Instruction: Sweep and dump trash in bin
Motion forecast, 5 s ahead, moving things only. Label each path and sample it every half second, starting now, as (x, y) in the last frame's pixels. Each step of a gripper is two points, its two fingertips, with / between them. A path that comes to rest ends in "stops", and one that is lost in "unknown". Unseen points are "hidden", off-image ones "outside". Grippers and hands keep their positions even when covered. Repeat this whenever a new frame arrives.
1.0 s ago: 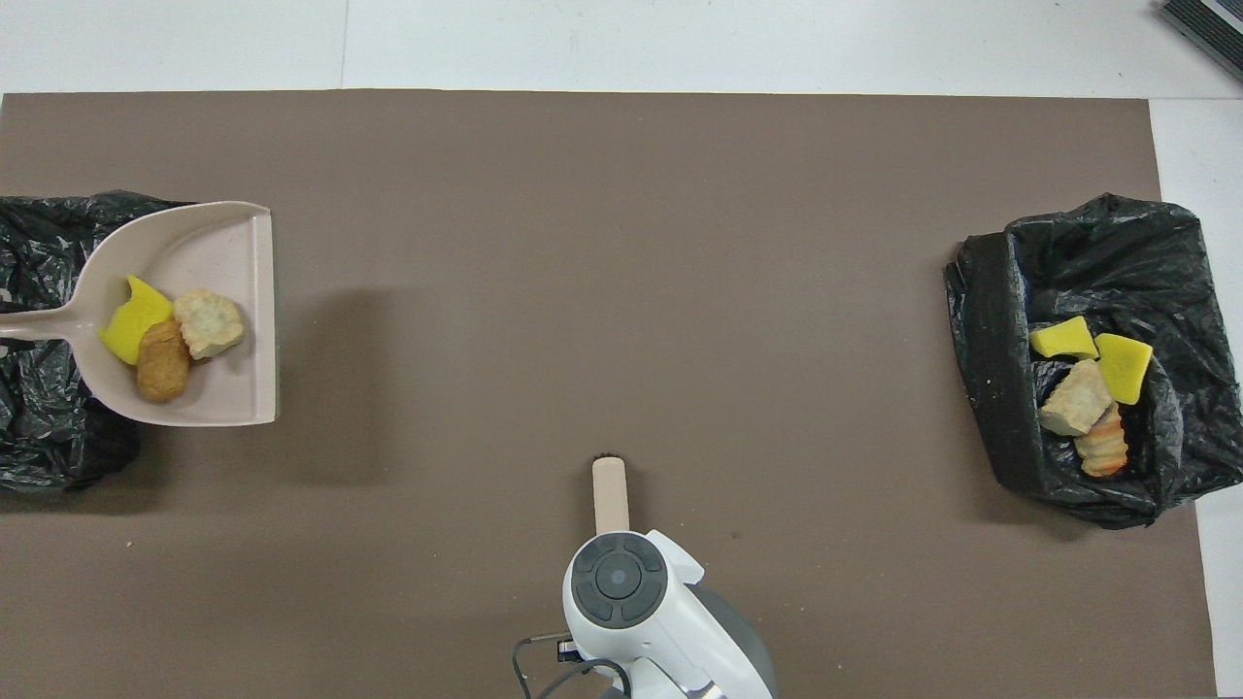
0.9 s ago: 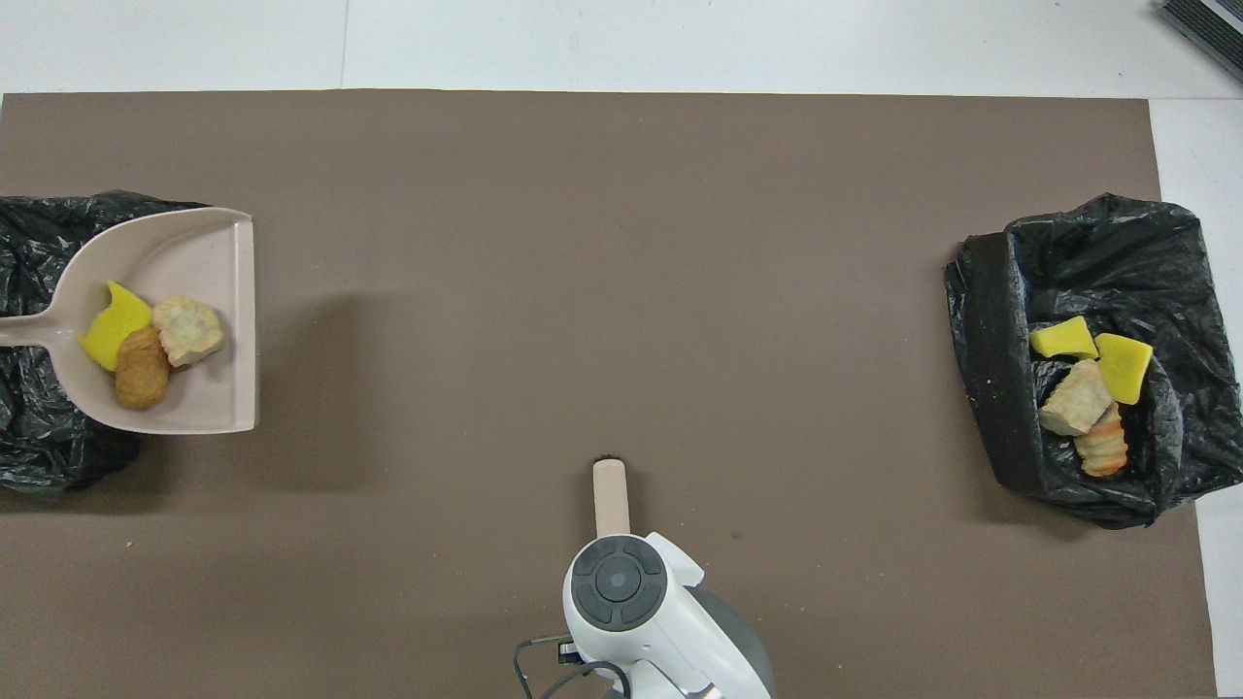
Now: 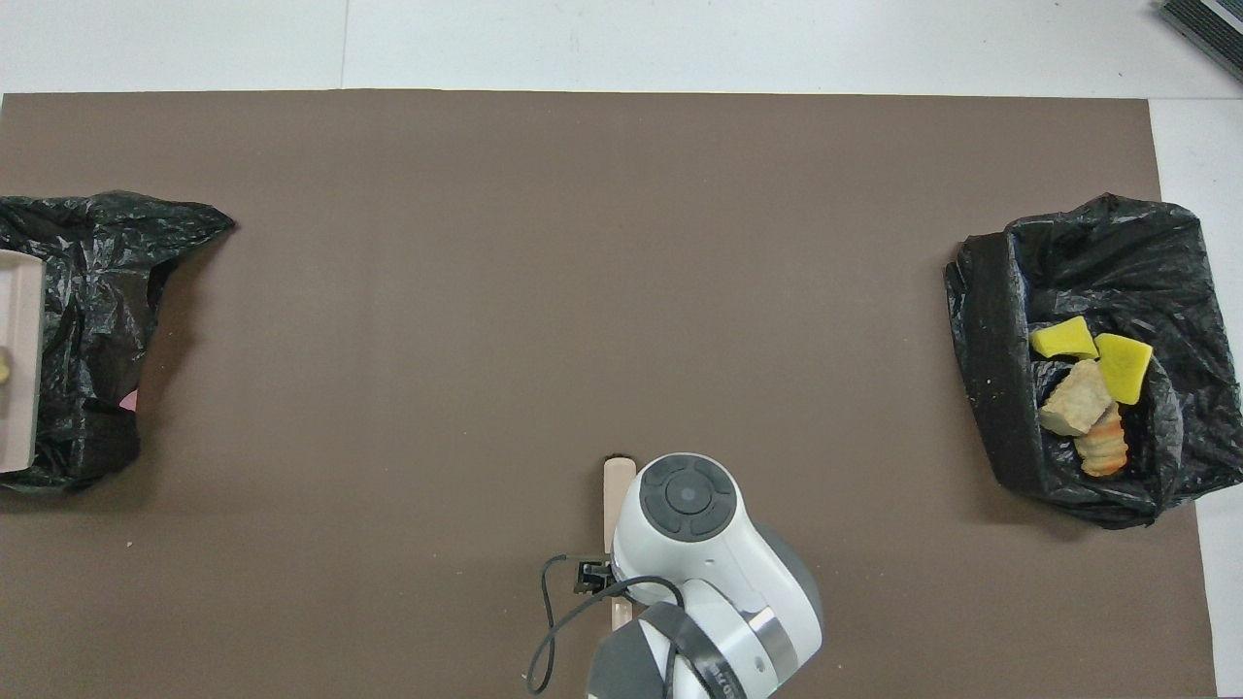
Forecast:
beige dustpan: (0, 363) hidden hidden hidden hidden hidden hidden (4, 326) (80, 307) (195, 282) (328, 283)
bread piece: (0, 365) hidden (41, 324) (41, 324) (41, 324) (41, 324) (41, 324) hidden hidden hidden hidden
robot's left gripper: outside outside outside outside outside outside outside outside outside (110, 376)/(79, 362) (289, 385)/(257, 378)
robot's right gripper: (672, 595)/(604, 591) (761, 504)/(684, 484) (877, 434)/(790, 418) (943, 377)/(845, 362) (1074, 340)/(968, 313) (1128, 353)/(1016, 322) (1174, 379)/(1059, 351) (1195, 374)/(1079, 358) (1185, 361)/(1070, 346) stops

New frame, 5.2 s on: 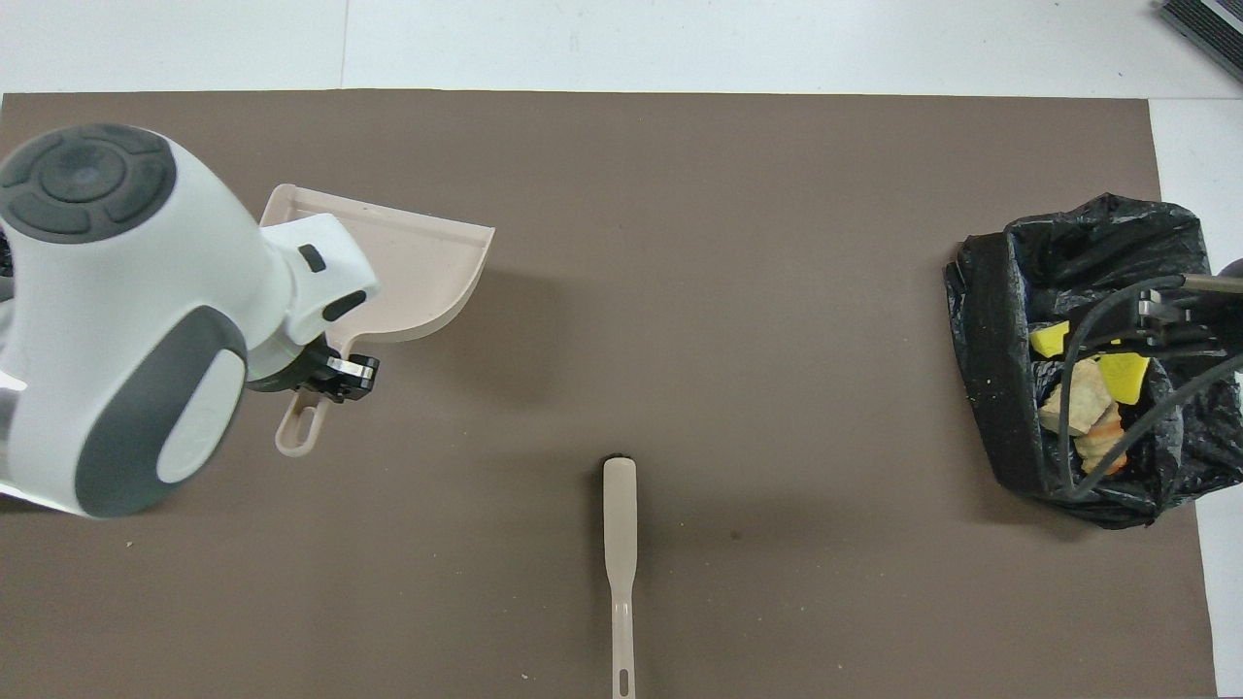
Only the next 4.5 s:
beige dustpan: (369, 285) (499, 284) (594, 289) (612, 309) stops
robot's left gripper: (342, 389)/(310, 383) (495, 393)/(465, 390) (615, 374)/(590, 376) (634, 387)/(610, 389) (634, 358)/(564, 367) (509, 287)/(429, 298) (333, 252)/(242, 257) (164, 273)/(63, 274) (121, 293)/(15, 294) (104, 316)/outside

